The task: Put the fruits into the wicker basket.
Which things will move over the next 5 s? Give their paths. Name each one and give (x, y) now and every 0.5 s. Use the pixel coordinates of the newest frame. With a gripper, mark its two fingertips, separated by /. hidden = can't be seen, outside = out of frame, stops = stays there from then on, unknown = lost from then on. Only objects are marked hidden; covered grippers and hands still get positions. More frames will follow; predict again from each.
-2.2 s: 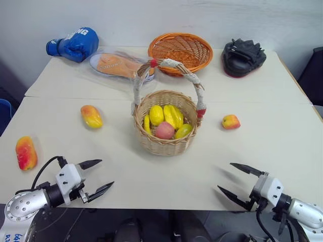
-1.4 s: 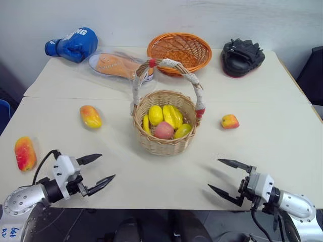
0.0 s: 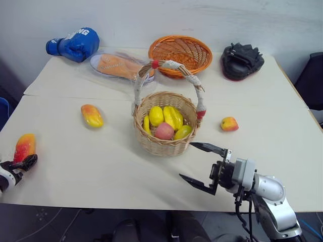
large red-yellow mango: (25, 150) (47, 125) (142, 108) (165, 109) (165, 111) (166, 113) (167, 115) (165, 115) stops
small orange-yellow mango: (91, 116) (91, 116) (91, 116) (91, 116) (93, 116) (95, 115) (98, 114) (95, 105) (118, 115) (142, 125) (152, 129)
left gripper: (15, 157)/(37, 156) (40, 128)/(58, 134) (134, 110)/(145, 121) (121, 111)/(130, 123) (108, 111)/(116, 119) (103, 110)/(110, 114) (100, 109)/(106, 110) (99, 103)/(106, 104) (108, 97)/(114, 108) (117, 91)/(122, 112) (109, 99)/(115, 123)
right gripper: (189, 143)/(179, 174) (209, 140)/(194, 166) (235, 129)/(209, 149) (229, 128)/(205, 151) (216, 131)/(195, 155) (203, 134)/(186, 160) (194, 136)/(178, 163) (202, 131)/(185, 157) (239, 137)/(215, 157) (276, 144)/(246, 156) (280, 139)/(253, 149)

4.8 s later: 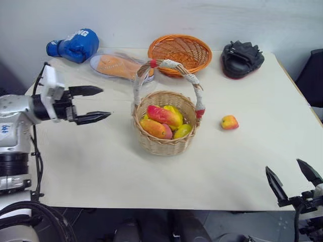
large red-yellow mango: (165, 115) (162, 115) (164, 115) (159, 115) (159, 115) (161, 112) (161, 115) (172, 112) (183, 108) (231, 94) (279, 107)
small orange-yellow mango: (153, 129) (150, 129) (152, 128) (148, 129) (148, 128) (153, 125) (154, 129) (163, 123) (171, 117) (215, 98) (261, 105)
small round yellow-red fruit: (231, 122) (231, 122) (230, 121) (227, 116) (196, 140) (174, 119) (179, 131) (187, 129) (196, 128) (235, 117) (276, 125)
wicker basket with handle: (167, 116) (167, 116) (167, 116) (167, 116) (167, 116) (167, 116) (167, 116) (178, 111) (189, 105) (239, 90) (280, 108)
left gripper: (104, 90)/(112, 113) (116, 112)/(121, 136) (129, 111)/(135, 136) (127, 112)/(132, 138) (119, 112)/(127, 134) (118, 112)/(126, 133) (120, 113)/(128, 134) (124, 111)/(131, 133) (129, 110)/(135, 132) (135, 108)/(140, 131) (138, 115)/(142, 139)
right gripper: (297, 159)/(266, 166) (255, 109)/(234, 123) (233, 113)/(218, 122) (231, 112)/(217, 119) (194, 129)/(185, 152) (171, 104)/(155, 123) (198, 130)/(189, 153) (208, 118)/(202, 134) (218, 107)/(214, 115) (268, 94)/(265, 98) (314, 114)/(303, 122)

